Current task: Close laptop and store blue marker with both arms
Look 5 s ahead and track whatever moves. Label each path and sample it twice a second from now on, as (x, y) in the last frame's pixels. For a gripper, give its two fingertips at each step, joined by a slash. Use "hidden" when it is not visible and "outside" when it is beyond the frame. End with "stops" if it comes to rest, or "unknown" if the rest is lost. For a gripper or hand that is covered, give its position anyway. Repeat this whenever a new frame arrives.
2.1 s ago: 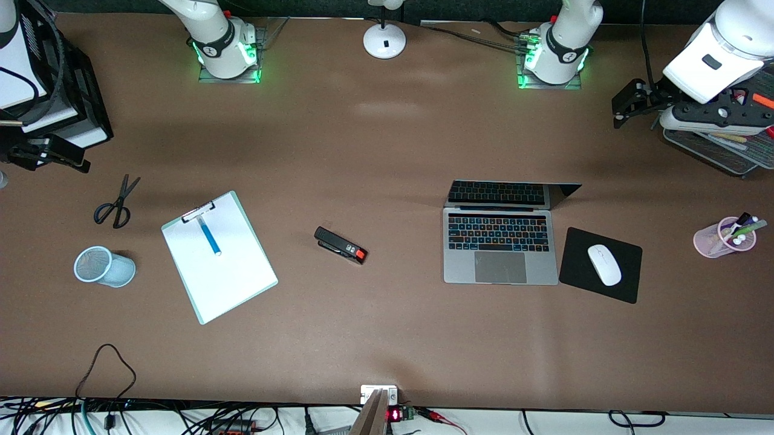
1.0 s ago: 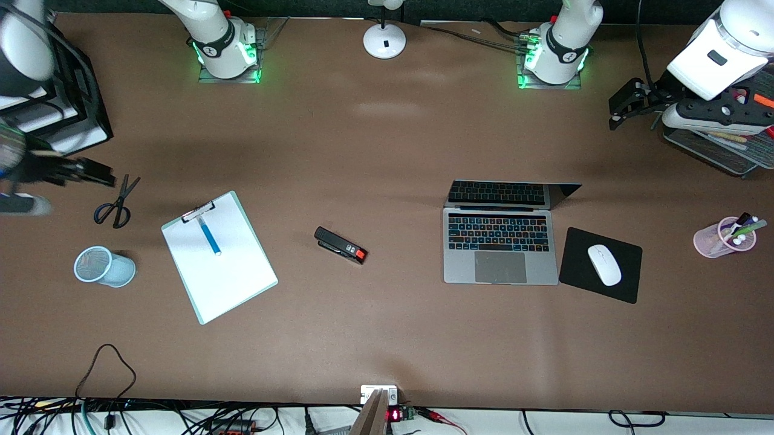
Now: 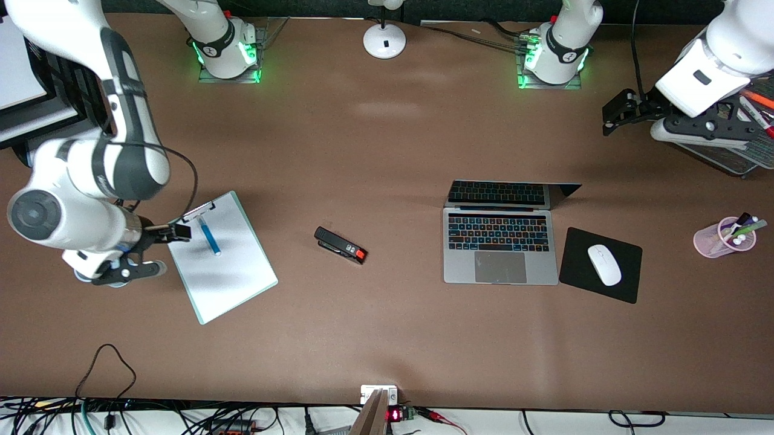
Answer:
robot's left gripper: (605, 132)/(654, 137) (591, 135)/(636, 139) (560, 150)/(601, 152) (530, 162)/(569, 161) (512, 161)/(550, 157) (505, 163)/(542, 161) (502, 167)/(538, 166) (497, 180)/(533, 178) (491, 193)/(527, 192) (489, 203)/(524, 202) (487, 218)/(521, 216)
robot's right gripper: (146, 244)/(184, 238) (164, 253)/(198, 242) (174, 257)/(206, 241) (190, 261)/(220, 244) (196, 258)/(221, 245) (201, 257)/(222, 246) (204, 257)/(221, 248) (205, 258)/(221, 250) (206, 258)/(221, 250) (207, 256)/(221, 249) (212, 254)/(217, 251)

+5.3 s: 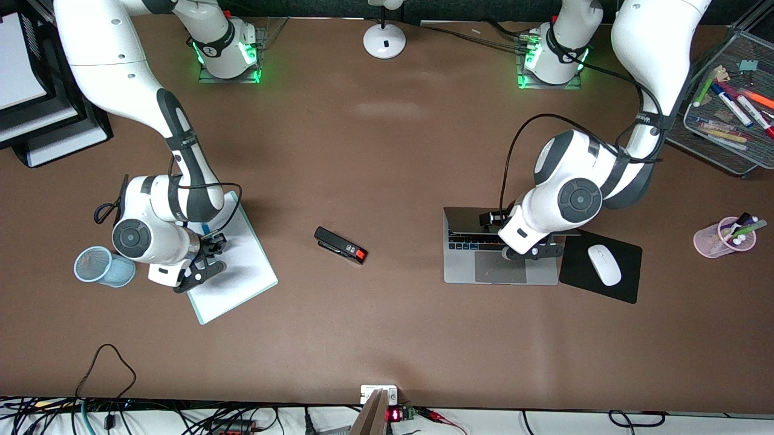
blue marker: (208, 234) (190, 239) hidden (102, 282) (99, 282) (99, 274) (100, 260) (100, 252) (100, 249) (97, 248) (92, 249)
robot's left gripper: (487, 222)/(521, 220) (485, 235)/(518, 232) (485, 252)/(516, 247) (486, 256)/(516, 253) (504, 266)/(537, 262) (596, 256)/(636, 247) (629, 204)/(677, 197) (630, 168)/(683, 166) (630, 158)/(683, 159) (629, 138)/(681, 141) (629, 136)/(680, 138)
robot's right gripper: (211, 254)/(217, 252) (196, 265)/(203, 262) (164, 266)/(171, 262) (109, 287)/(116, 281) (104, 296)/(110, 289) (110, 283)/(113, 276) (113, 264)/(116, 257) (113, 261)/(115, 254) (111, 253)/(113, 246) stops

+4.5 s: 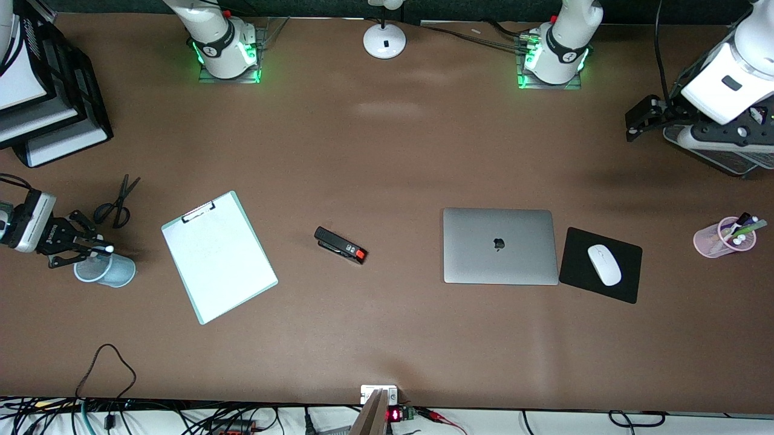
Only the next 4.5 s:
blue marker: (97, 248) (92, 249) (94, 250) (96, 258) (100, 262) stops
robot's right gripper: (111, 253)/(113, 247) (105, 254)/(108, 248) (107, 255)/(109, 248) (103, 260)/(109, 244) (74, 271)/(92, 234) (86, 264)/(112, 226) (92, 233)/(131, 208) (89, 181)/(134, 181) (52, 172)/(98, 175) (55, 155)/(102, 155)

